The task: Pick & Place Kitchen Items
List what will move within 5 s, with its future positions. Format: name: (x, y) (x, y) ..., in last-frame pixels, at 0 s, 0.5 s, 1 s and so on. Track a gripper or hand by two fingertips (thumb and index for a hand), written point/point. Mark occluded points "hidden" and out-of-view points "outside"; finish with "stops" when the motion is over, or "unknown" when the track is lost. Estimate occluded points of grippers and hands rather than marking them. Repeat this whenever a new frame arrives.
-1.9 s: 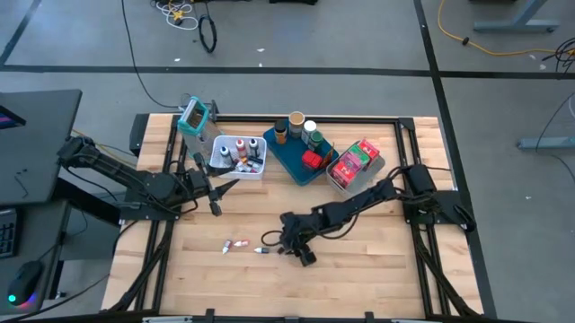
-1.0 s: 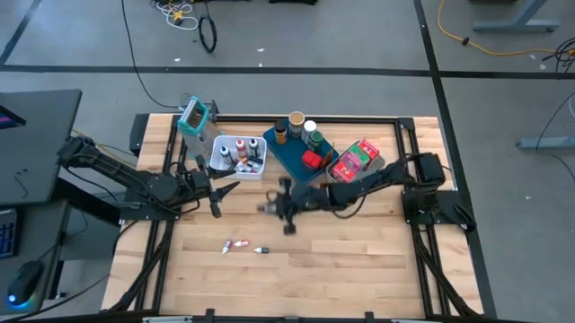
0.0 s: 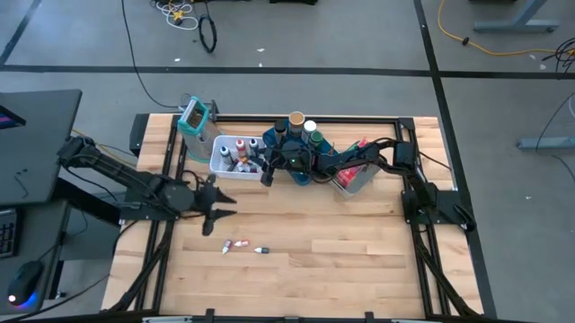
small purple dropper bottle: (226, 246) (226, 246) (226, 246) hidden hidden hidden hidden hidden hidden hidden (234, 165)
robot's left gripper: (236, 202)/(236, 211) (236, 232)/(235, 240) (230, 238)/(232, 247) (229, 239)/(232, 247) (224, 213)/(227, 217) (222, 165)/(226, 168) (226, 152)/(230, 154) (225, 148)/(229, 151) (224, 146)/(232, 152) (238, 157)/(244, 164) (247, 211)/(246, 221)
robot's right gripper: (251, 159)/(254, 151) (250, 160)/(254, 151) (250, 161)/(254, 152) (250, 164)/(253, 154) (250, 164)/(253, 154) (251, 165)/(255, 156) (252, 166)/(255, 157) (252, 166)/(255, 157) (252, 166)/(255, 157) (250, 169)/(253, 159) (250, 171)/(252, 161)

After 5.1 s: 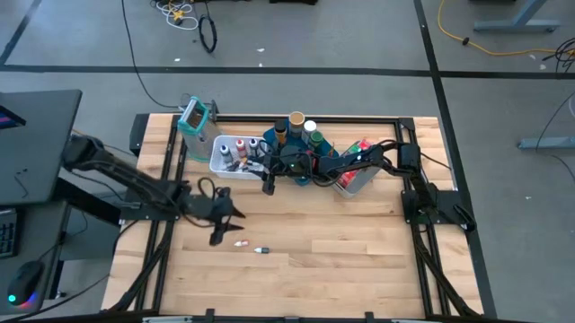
small pink dropper bottle: (242, 243) (242, 243) (242, 243) (241, 237) (240, 206) (238, 175) (235, 157) (238, 162) stops
robot's left gripper: (245, 217)/(244, 228) (240, 232)/(239, 243) (243, 238)/(242, 248) (244, 234)/(244, 239) (245, 205)/(246, 209) (237, 168)/(240, 173) (233, 156)/(236, 159) (232, 154)/(237, 160) (235, 152)/(241, 160) (230, 152)/(236, 161) (230, 152)/(235, 162)
robot's right gripper: (250, 171)/(252, 161) (250, 171)/(252, 161) (250, 171)/(252, 161) (250, 171)/(252, 161) (250, 171)/(252, 161) (250, 172)/(253, 162) (250, 172)/(253, 162) (250, 172)/(253, 162) (249, 180)/(250, 170) (248, 217)/(248, 206) (256, 247)/(256, 236)

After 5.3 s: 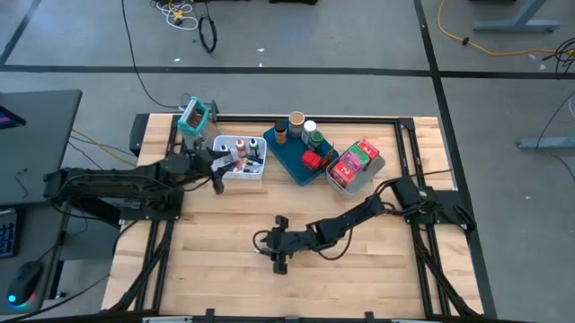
small dark green dropper bottle: (261, 250) (259, 241) (257, 232) (248, 160) stops
robot's left gripper: (230, 153)/(235, 162) (230, 152)/(235, 162) (232, 155)/(236, 165) (234, 159)/(238, 169) (233, 164)/(237, 174) (226, 156)/(229, 167) (209, 157)/(212, 168) (219, 160)/(221, 171) (223, 164)/(225, 175) stops
robot's right gripper: (259, 252)/(260, 240) (259, 253)/(260, 243) (254, 233)/(255, 229) (245, 158)/(247, 154) (243, 158)/(246, 150) (253, 154)/(256, 142) (305, 164)/(307, 153) (345, 178)/(346, 167) (359, 186)/(359, 175) stops

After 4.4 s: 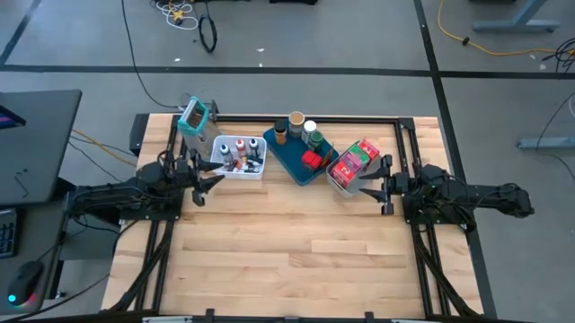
human hand: outside outside outside outside outside outside outside outside outside (1, 313)/(6, 298) (3, 299)/(15, 280)

